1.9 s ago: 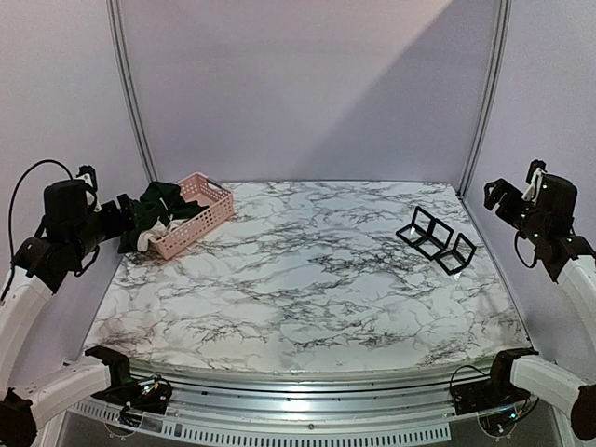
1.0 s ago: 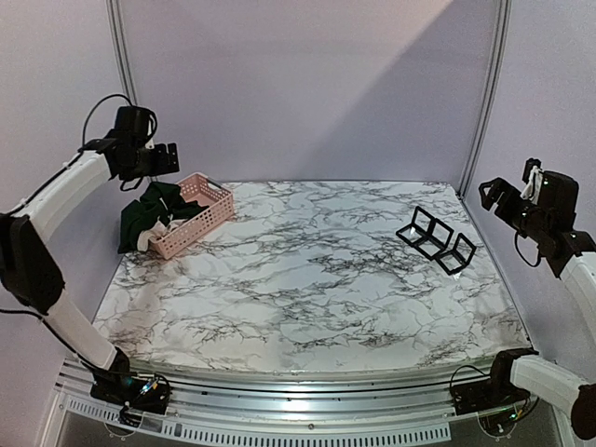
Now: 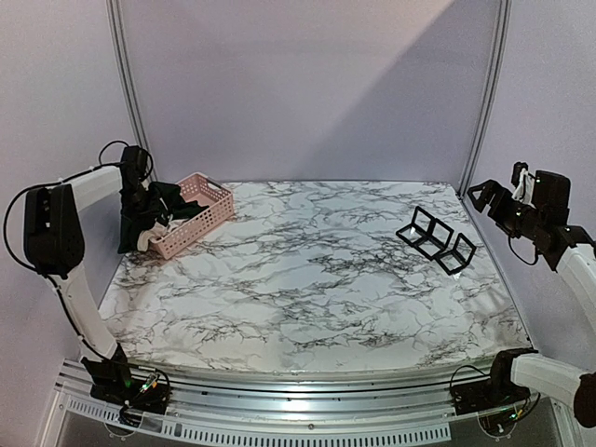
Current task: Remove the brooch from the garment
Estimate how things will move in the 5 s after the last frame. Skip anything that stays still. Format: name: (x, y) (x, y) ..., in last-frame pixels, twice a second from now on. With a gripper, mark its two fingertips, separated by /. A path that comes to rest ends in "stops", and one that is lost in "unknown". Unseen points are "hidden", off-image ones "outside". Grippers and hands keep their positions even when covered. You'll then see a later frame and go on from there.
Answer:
white and green Charlie Brown shirt: (156, 217) (157, 211) (203, 149) (228, 181) (231, 191) (225, 190) (223, 179) (226, 160) (239, 178) (271, 222) (306, 271)
small ornate metal brooch: hidden hidden (207, 108) (224, 133) (226, 148) (219, 153) (202, 147) (178, 135) (162, 120) (203, 133) (272, 183)
robot's left gripper: (139, 215)/(157, 212) (156, 189)/(156, 188) (188, 43)/(188, 42) (217, 75)/(217, 74) (222, 91)/(222, 91) (207, 82)/(207, 82) (203, 89)/(203, 88) (148, 74)/(148, 74) (109, 46)/(110, 46) (140, 62)/(140, 62) (240, 144)/(246, 143)
robot's right gripper: (469, 190)/(492, 210) (468, 192)/(491, 212) (469, 186)/(491, 206) (457, 184)/(475, 201) (350, 205)/(359, 198) (270, 241)/(282, 229) (256, 232)/(257, 232) (311, 147)/(312, 147) (388, 87)/(388, 87) (409, 100)/(410, 99) (392, 136)/(401, 136)

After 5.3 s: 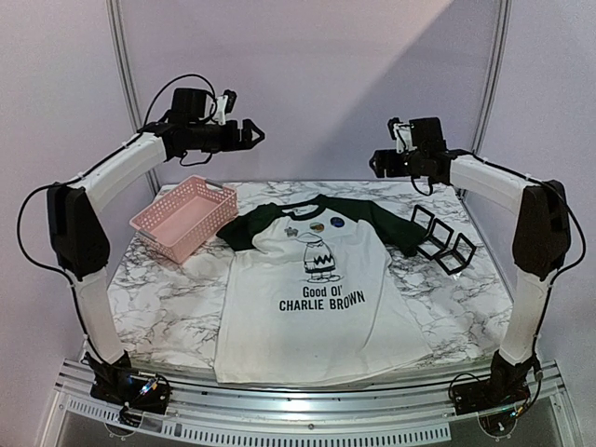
white and green Charlie Brown shirt: (318, 291) (318, 291) (318, 291) (318, 291) (318, 291) (318, 291) (318, 291) (317, 292) (313, 296) (311, 304) (311, 307)
robot's left gripper: (237, 140)/(264, 137) (225, 197)/(254, 194) (204, 279)/(228, 276) (214, 308)/(234, 309) (222, 311)/(234, 311) (231, 310)/(231, 310) (230, 310)/(230, 310) (227, 310)/(227, 310) (216, 308)/(216, 308) (213, 322)/(213, 322) (199, 300)/(232, 301)
robot's right gripper: (370, 163)/(396, 161) (354, 195)/(381, 189) (377, 251)/(403, 254) (389, 277)/(413, 282) (393, 291)/(414, 296) (400, 301)/(413, 304) (403, 311)/(414, 314) (407, 322)/(408, 322) (414, 334)/(415, 334) (420, 350)/(420, 350) (404, 308)/(426, 316)

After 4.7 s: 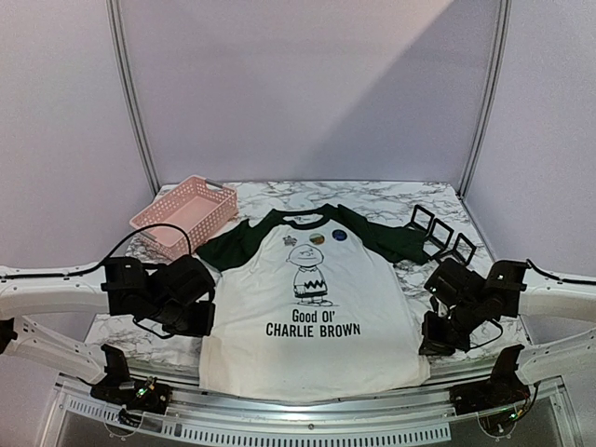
white and green Charlie Brown shirt: (311, 306) (311, 307) (311, 307) (311, 307) (311, 307) (308, 312) (304, 317) (297, 322) stops
small ornate metal brooch: (290, 240) (290, 240) (290, 240) (290, 240) (290, 240) (277, 254) (263, 269) (246, 274) stops
robot's left gripper: (210, 327)/(210, 327) (205, 273)/(240, 274) (250, 229)/(283, 236) (240, 230)/(271, 239) (245, 237)/(261, 242) (248, 249)/(248, 249) (222, 278)/(222, 278) (197, 290)/(202, 289) (189, 242)/(220, 240) (205, 262)/(233, 265) (213, 272)/(229, 275)
robot's right gripper: (420, 352)/(423, 353) (397, 285)/(422, 293) (376, 213)/(401, 218) (353, 214)/(376, 215) (359, 231)/(368, 231) (367, 235)/(369, 236) (355, 238)/(356, 238) (335, 237)/(339, 238) (324, 226)/(345, 224) (266, 263)/(287, 254) (266, 280)/(286, 271)

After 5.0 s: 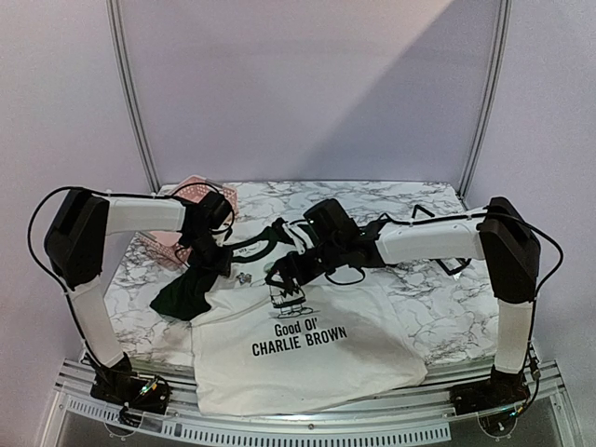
small ornate metal brooch: (244, 277) (252, 266) (256, 259) (257, 260) (257, 260) (257, 261) (255, 262) (257, 262) (249, 271) (252, 270) (255, 267)
robot's left gripper: (214, 273)/(228, 275) (231, 258)/(232, 258) (244, 239)/(245, 239) (245, 239)/(246, 239) (245, 239)/(246, 239) (245, 240)/(246, 240) (245, 241)/(246, 241) (245, 241)/(246, 241) (233, 253)/(234, 253) (240, 250)/(241, 250) (244, 246)/(244, 246)
robot's right gripper: (267, 281)/(286, 272) (268, 285)/(286, 275) (262, 259)/(276, 252) (256, 256)/(267, 254) (251, 251)/(260, 251) (252, 255)/(261, 256) (248, 256)/(257, 256) (254, 258)/(255, 258) (257, 259)/(257, 259) (254, 263)/(263, 263) (250, 269)/(262, 268)

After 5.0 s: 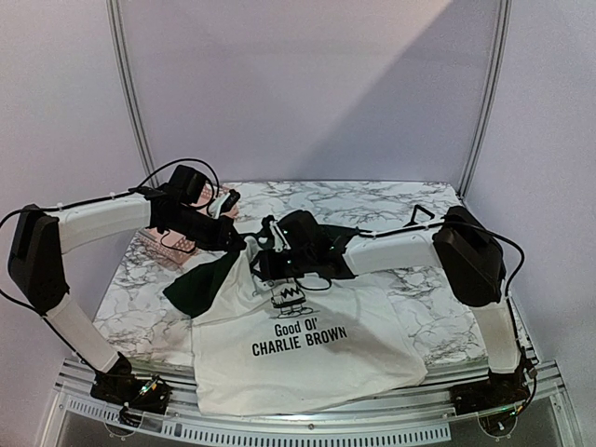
robot's left gripper: (244, 246)/(244, 246) (244, 246)/(244, 246) (244, 246)/(244, 246) (243, 247)/(243, 246) (230, 255)/(230, 255) (215, 252)/(236, 254) (237, 235)/(253, 241) (251, 269)/(265, 277) (253, 277)/(260, 281) (259, 281)/(261, 282) (258, 282)/(263, 286)
robot's right gripper: (250, 269)/(262, 268) (244, 266)/(258, 265) (242, 264)/(255, 263) (250, 267)/(253, 267) (255, 272)/(256, 272) (259, 273)/(260, 273) (260, 280)/(260, 280) (262, 280)/(262, 280) (266, 284)/(266, 284) (266, 286)/(266, 286) (266, 290)/(266, 289)

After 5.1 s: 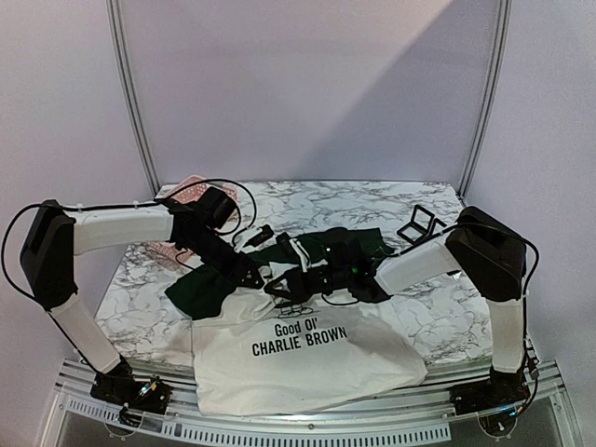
small ornate metal brooch: hidden hidden (265, 281) (266, 282) (266, 282) (266, 283) (268, 285) (271, 288) (274, 282) (275, 274) (275, 269)
robot's left gripper: (257, 281)/(263, 286) (255, 279)/(261, 288) (260, 285)/(260, 286) (259, 285)/(260, 286) (259, 286)/(259, 286) (259, 286)/(259, 286) (258, 286)/(259, 286) (258, 286)/(259, 287) (252, 284)/(257, 291) (244, 262)/(255, 269) (212, 269)/(235, 270)
robot's right gripper: (266, 290)/(266, 290) (263, 292)/(263, 292) (264, 291)/(266, 290) (279, 298)/(284, 291) (271, 281)/(275, 276) (267, 287)/(269, 285) (268, 290)/(269, 288) (269, 290)/(269, 290) (278, 288)/(278, 288) (278, 279)/(278, 279) (283, 272)/(283, 272)

